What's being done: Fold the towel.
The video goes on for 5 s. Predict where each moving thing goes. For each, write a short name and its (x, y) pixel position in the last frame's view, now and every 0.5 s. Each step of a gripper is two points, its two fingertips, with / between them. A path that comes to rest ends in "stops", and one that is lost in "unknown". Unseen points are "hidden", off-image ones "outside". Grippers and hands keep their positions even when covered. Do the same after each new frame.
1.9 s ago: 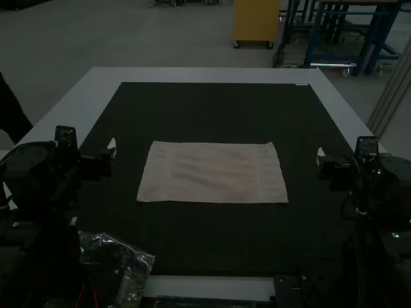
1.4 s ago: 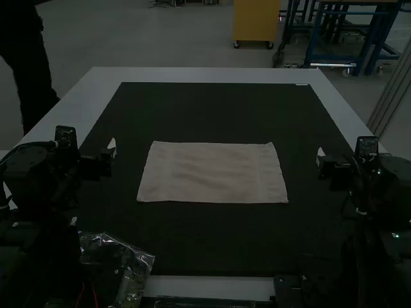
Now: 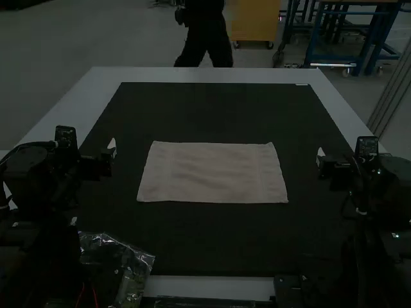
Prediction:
robot's left gripper: (73, 140)/(110, 142) (70, 133)/(108, 137) (55, 119)/(97, 128) (51, 117)/(94, 125) (63, 75)/(100, 76) (109, 133)/(136, 134) (118, 148)/(142, 147) (124, 150)/(146, 150) (135, 152)/(156, 153) stops
robot's right gripper: (324, 153)/(361, 151) (322, 150)/(360, 146) (336, 134)/(378, 119) (350, 109)/(400, 96) (346, 75)/(383, 76) (312, 129)/(339, 135) (270, 153)/(293, 154) (264, 155)/(287, 154) (260, 154)/(282, 152) (258, 151)/(280, 150) (258, 152)/(279, 150)

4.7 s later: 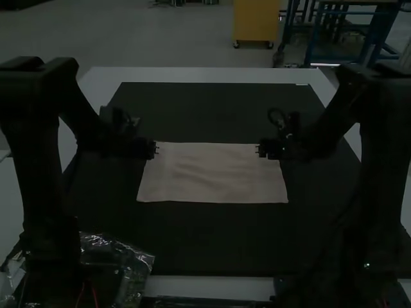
pale pink towel: (213, 173) (213, 173) (213, 173) (213, 173) (213, 174) (214, 174) (212, 174) (211, 175) (211, 180) (212, 186) (212, 189)
robot's left gripper: (136, 149)/(157, 150) (138, 151)/(153, 153) (149, 151)/(149, 151) (150, 148)/(150, 148) (147, 151)/(147, 151) (144, 147)/(144, 147) (134, 138)/(134, 138) (132, 149)/(132, 149) (130, 165)/(130, 165) (130, 169)/(130, 169) (133, 183)/(140, 189)
robot's right gripper: (258, 151)/(279, 149) (265, 152)/(277, 150) (273, 151)/(273, 151) (273, 146)/(273, 146) (280, 149)/(280, 149) (288, 147)/(288, 147) (286, 144)/(286, 144) (287, 148)/(287, 148) (288, 165)/(288, 165) (288, 185)/(288, 185) (287, 186)/(297, 184)

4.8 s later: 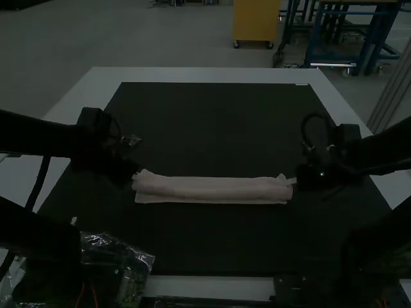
pale pink towel: (212, 189) (212, 189) (212, 189) (212, 189) (214, 189) (217, 189) (212, 188) (200, 186) (189, 185) (183, 186) (180, 186)
robot's left gripper: (136, 176)/(136, 176) (121, 172)/(142, 187) (107, 165)/(131, 175) (109, 153)/(133, 160) (109, 150)/(134, 155) (110, 146)/(135, 150) (110, 145)/(135, 150) (109, 142)/(134, 146) (107, 140)/(132, 144) (104, 142)/(130, 146) (97, 143)/(123, 146)
robot's right gripper: (290, 184)/(290, 184) (283, 188)/(303, 185) (280, 189)/(302, 186) (268, 188)/(289, 184) (272, 191)/(285, 188) (285, 189)/(285, 189) (277, 176)/(277, 176) (233, 167)/(233, 167) (197, 171)/(197, 171) (179, 174)/(179, 174) (170, 178)/(170, 178)

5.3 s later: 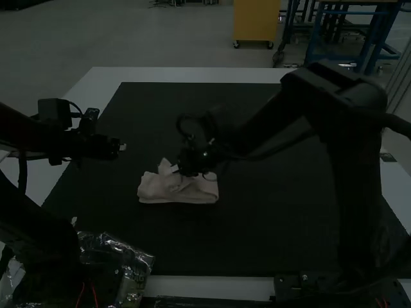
robot's left gripper: (95, 144)/(121, 146) (96, 146)/(122, 148) (95, 143)/(122, 146) (95, 142)/(122, 144) (94, 139)/(121, 141) (94, 139)/(121, 141) (94, 139)/(121, 141) (95, 139)/(122, 142) (94, 135)/(121, 138) (88, 103)/(116, 103) (98, 69)/(127, 68)
robot's right gripper: (166, 175)/(166, 175) (155, 174)/(168, 174) (148, 174)/(160, 177) (138, 163)/(147, 167) (153, 157)/(153, 157) (159, 172)/(159, 172) (158, 177)/(158, 177) (150, 185)/(150, 185) (150, 183)/(150, 183) (173, 102)/(173, 102) (250, 33)/(250, 33)

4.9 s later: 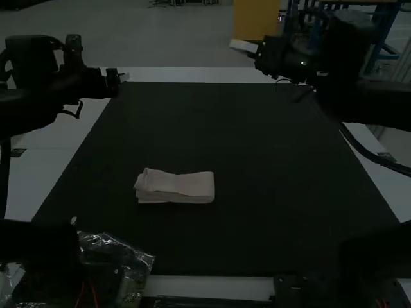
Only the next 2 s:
robot's left gripper: (95, 76)/(123, 75) (73, 40)/(108, 41) (13, 48)/(64, 50) (49, 109)/(91, 109) (61, 142)/(99, 138)
robot's right gripper: (229, 47)/(229, 47) (346, 10)/outside outside (345, 112)/(385, 115) (330, 151)/(367, 153)

